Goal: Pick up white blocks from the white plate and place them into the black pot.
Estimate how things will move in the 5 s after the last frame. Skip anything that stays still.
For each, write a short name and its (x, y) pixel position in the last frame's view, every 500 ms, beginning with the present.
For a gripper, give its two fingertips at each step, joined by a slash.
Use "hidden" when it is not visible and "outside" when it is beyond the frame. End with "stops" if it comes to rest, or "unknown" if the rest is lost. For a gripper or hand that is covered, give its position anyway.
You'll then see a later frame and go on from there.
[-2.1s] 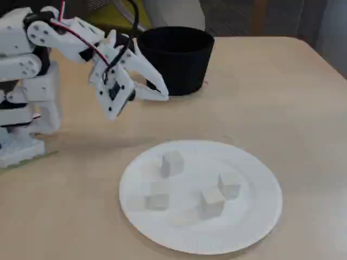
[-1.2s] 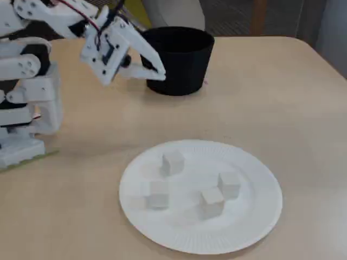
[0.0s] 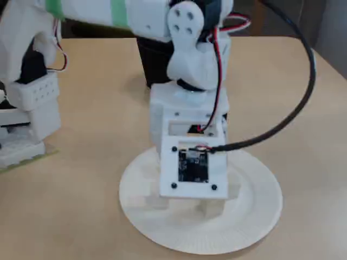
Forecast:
white block: (213, 202) hidden hidden (251, 83) hidden (186, 35) hidden hidden hidden hidden hidden
gripper: (174, 178)/(211, 181) (177, 195)/(223, 196) (201, 205)/(215, 205) outside (179, 31)/(185, 24) (187, 34)/(207, 13) (183, 108)/(183, 108) (131, 163)/(165, 165) (130, 182)/(171, 187) (148, 199)/(163, 201) (232, 55)/(245, 44)

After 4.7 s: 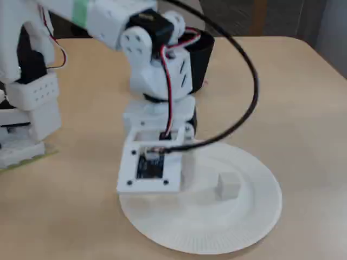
gripper: (164, 190)/(178, 190) outside (191, 26)/(196, 17) (192, 36)/(201, 20) (194, 120)/(194, 120) (210, 152)/(243, 147) (204, 168)/(243, 166) (211, 186)/(224, 186) (258, 49)/(273, 41) (180, 15)/(186, 6) (168, 41)/(187, 15)

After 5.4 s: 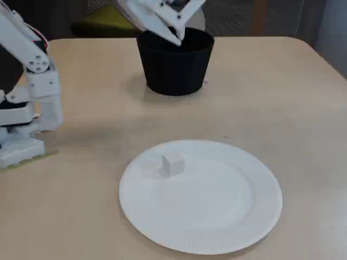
white block: (173, 163) (173, 163) (173, 163) (173, 163) (183, 158) (190, 154) hidden hidden hidden hidden hidden
gripper: (183, 47)/(184, 46) (144, 111)/(144, 111) (139, 124)/(167, 139) (150, 138)/(184, 159) (153, 156)/(163, 164) (248, 119)/(262, 117) outside (175, 30)/(179, 20) (179, 27)/outside (180, 33)/(180, 33) (146, 110)/(146, 110)

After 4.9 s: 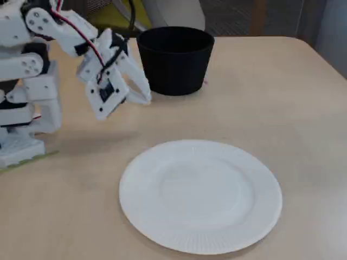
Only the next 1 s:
gripper: (149, 104)/(149, 104) (147, 110)/(147, 110) (147, 110)/(147, 110)

